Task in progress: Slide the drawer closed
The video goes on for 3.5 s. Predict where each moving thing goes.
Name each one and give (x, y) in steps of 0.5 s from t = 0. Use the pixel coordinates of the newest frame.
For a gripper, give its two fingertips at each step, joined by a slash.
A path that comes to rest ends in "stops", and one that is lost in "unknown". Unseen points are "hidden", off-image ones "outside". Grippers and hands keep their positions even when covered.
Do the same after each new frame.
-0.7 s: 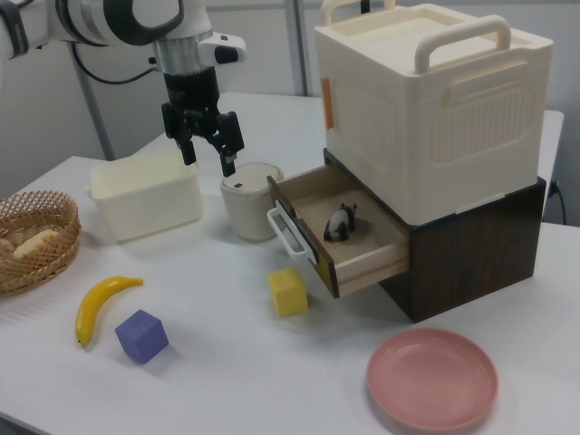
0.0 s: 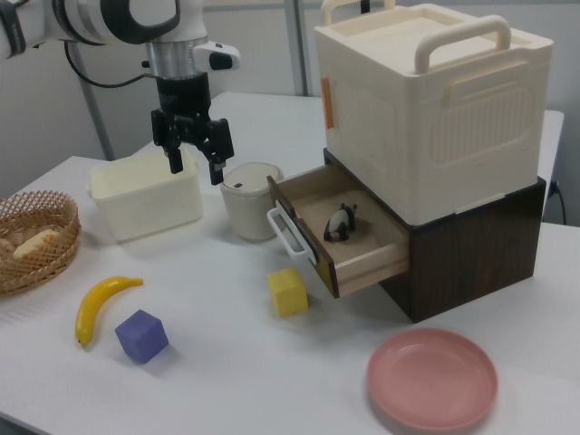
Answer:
wooden drawer with white handle: (343, 227) (343, 227) (344, 226) (358, 222) (371, 218) (385, 214) (397, 210) (404, 208)
toy panda: (340, 223) (340, 223) (341, 222) (355, 219) (368, 215) (377, 212) hidden hidden
gripper: (217, 182)/(180, 172) (210, 185)/(184, 176) (189, 206)/(185, 201) (220, 240)/(218, 236) (284, 240)/(282, 236) (331, 225)/(328, 221) (348, 217)/(345, 212) (305, 212)/(296, 205)

